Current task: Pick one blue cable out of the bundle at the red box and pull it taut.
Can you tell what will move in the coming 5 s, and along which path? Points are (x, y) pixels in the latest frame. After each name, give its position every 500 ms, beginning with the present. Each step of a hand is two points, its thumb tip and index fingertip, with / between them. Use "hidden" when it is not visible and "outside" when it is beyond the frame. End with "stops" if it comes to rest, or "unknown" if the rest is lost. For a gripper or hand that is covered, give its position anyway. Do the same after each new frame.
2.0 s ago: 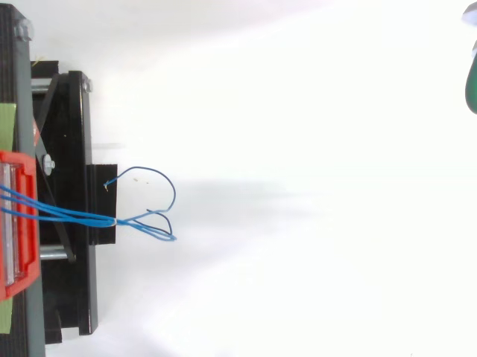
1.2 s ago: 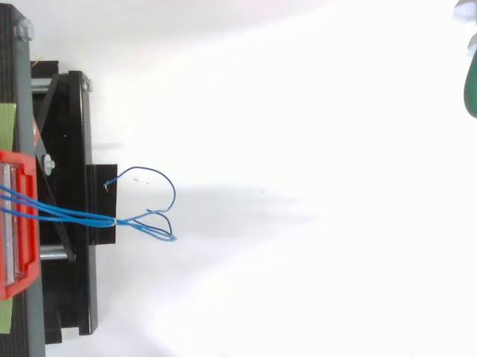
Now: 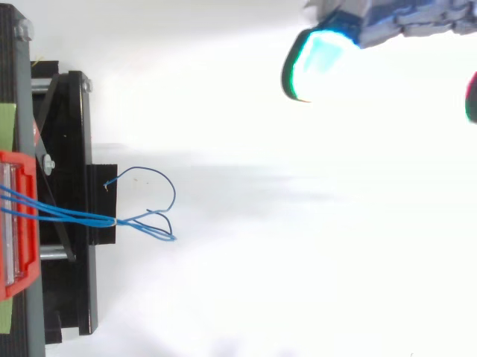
blue cable: (119, 216) (119, 216) (119, 216) (119, 216) (119, 216) (120, 216) (121, 217) (122, 219) (121, 222) (119, 226) (121, 229)
blue cable with yellow tag: (95, 222) (95, 222) (95, 222) (95, 222) (95, 222) (97, 223) (100, 224) (103, 225) (107, 229) (110, 233) (112, 235)
blue cable: (98, 219) (98, 219) (98, 219) (98, 219) (98, 219) (99, 220) (102, 221) (104, 222) (107, 226) (110, 229) (112, 232)
five-fingered robot hand: (464, 109)/(310, 94) (380, 164)/(255, 91) (329, 155)/(224, 81) (264, 167)/(179, 106) (197, 207)/(129, 154) (154, 242)/(99, 203) (152, 253)/(110, 223) (150, 263)/(121, 242) (140, 263)/(114, 248) (130, 263)/(107, 253) (144, 283)/(109, 255)

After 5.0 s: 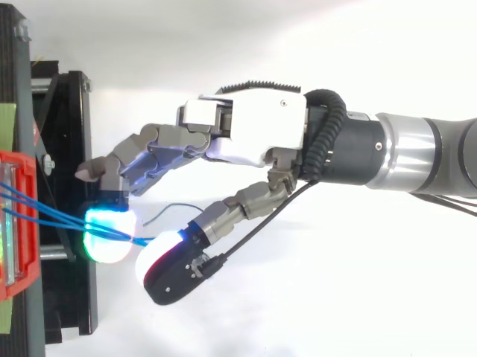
blue cable: (121, 229) (122, 223) (124, 224) (125, 225) (125, 222) (125, 228) (126, 227) (126, 227) (124, 222) (127, 222) (128, 221)
blue cable with yellow tag: (112, 235) (116, 232) (117, 233) (118, 234) (121, 234) (119, 236) (122, 236) (123, 235) (121, 232) (125, 232) (127, 232)
five-fingered robot hand: (144, 283)/(109, 255) (133, 260)/(115, 253) (138, 263)/(117, 253) (142, 266)/(119, 252) (136, 263)/(123, 251) (148, 281)/(125, 251) (146, 275)/(125, 252) (140, 266)/(125, 251) (146, 274)/(127, 249) (142, 263)/(124, 248) (145, 270)/(126, 250)

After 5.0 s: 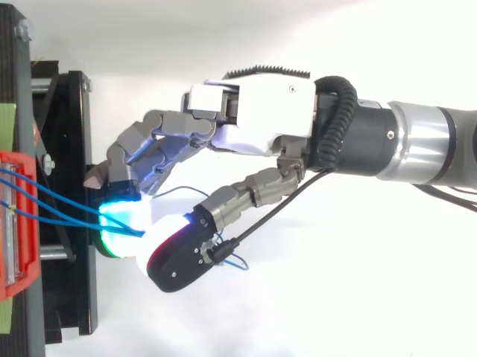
blue cable: (128, 221) (127, 213) (127, 214) (127, 217) (127, 216) (127, 215) (127, 213) (130, 194) stops
blue cable with yellow tag: (127, 232) (125, 231) (125, 233) (123, 233) (124, 231) (125, 230) (125, 230) (127, 207) (128, 204) (129, 204) (128, 209)
blue cable: (120, 231) (118, 231) (118, 234) (117, 239) (118, 237) (119, 235) (119, 237) (121, 217) (122, 216) (122, 216) (122, 220)
five-fingered robot hand: (145, 270)/(126, 250) (133, 251)/(125, 250) (133, 255)/(125, 250) (143, 273)/(126, 251) (138, 260)/(126, 250) (132, 248)/(127, 248) (136, 254)/(127, 246) (160, 247)/(135, 215) (147, 227)/(136, 213) (143, 221)/(138, 212) (144, 226)/(135, 216)

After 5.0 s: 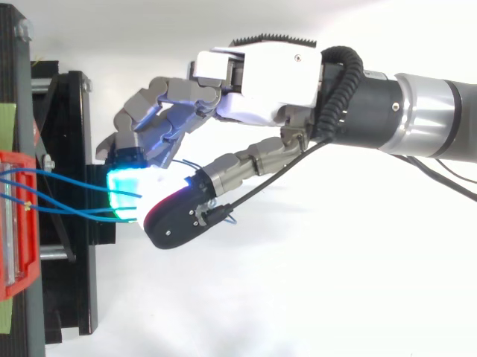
blue cable: (130, 193) (136, 198) (137, 202) (136, 205) stops
blue cable with yellow tag: (128, 209) (133, 215) (136, 221) (135, 223) (134, 225) stops
blue cable: (122, 220) (125, 226) (113, 241) (95, 257) (99, 258) (100, 258) (101, 259) (99, 258) (97, 259) (95, 259) (92, 260)
five-fingered robot hand: (144, 226)/(135, 216) (156, 234)/(147, 220) (164, 241)/(150, 225) (166, 248)/(144, 227) (167, 252)/(143, 228) (169, 255)/(145, 229) (169, 255)/(146, 229) (162, 248)/(148, 228) (163, 249)/(149, 228) (165, 252)/(149, 229) (159, 245)/(145, 228)

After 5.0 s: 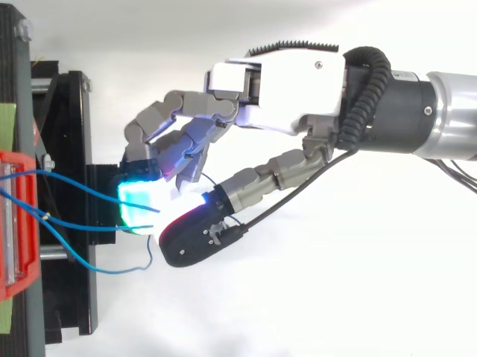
blue cable with yellow tag: (133, 228) (132, 229) (130, 231) (130, 232) (130, 234) (132, 233) (134, 233) (136, 232) (138, 231) (139, 232) (139, 237)
five-fingered robot hand: (159, 245)/(145, 228) (162, 248)/(144, 227) (164, 250)/(144, 228) (171, 258)/(145, 230) (180, 261)/(142, 231) (172, 254)/(145, 231) (164, 248)/(147, 231) (159, 244)/(150, 231) (165, 250)/(154, 230) (170, 258)/(157, 229) (171, 260)/(159, 231)

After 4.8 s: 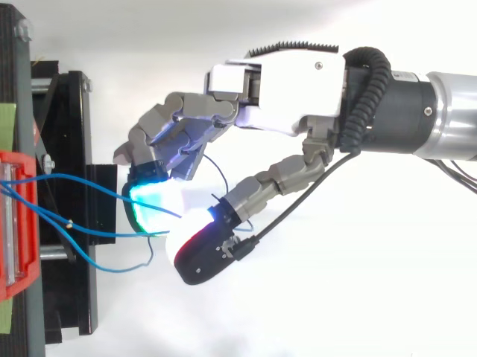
blue cable: (138, 202) (138, 202) (137, 202) (136, 200) (136, 200) (136, 202) (137, 203) (138, 206) (140, 205) (148, 192) (155, 178)
blue cable with yellow tag: (139, 235) (138, 239) (137, 241) (137, 240) (136, 240) (135, 240) (132, 237) (131, 235) (128, 232) (120, 231) (112, 229)
blue cable: (93, 260) (93, 259) (92, 259) (93, 258) (93, 257) (93, 257) (93, 255) (92, 258) (90, 262) (86, 267) (81, 273)
five-fingered robot hand: (173, 263)/(159, 230) (167, 255)/(159, 232) (161, 245)/(159, 232) (151, 228)/(158, 233) (154, 232)/(155, 232) (158, 239)/(152, 231) (155, 240)/(152, 233) (159, 244)/(157, 235) (168, 245)/(167, 233) (193, 231)/(194, 222) (217, 216)/(221, 211)

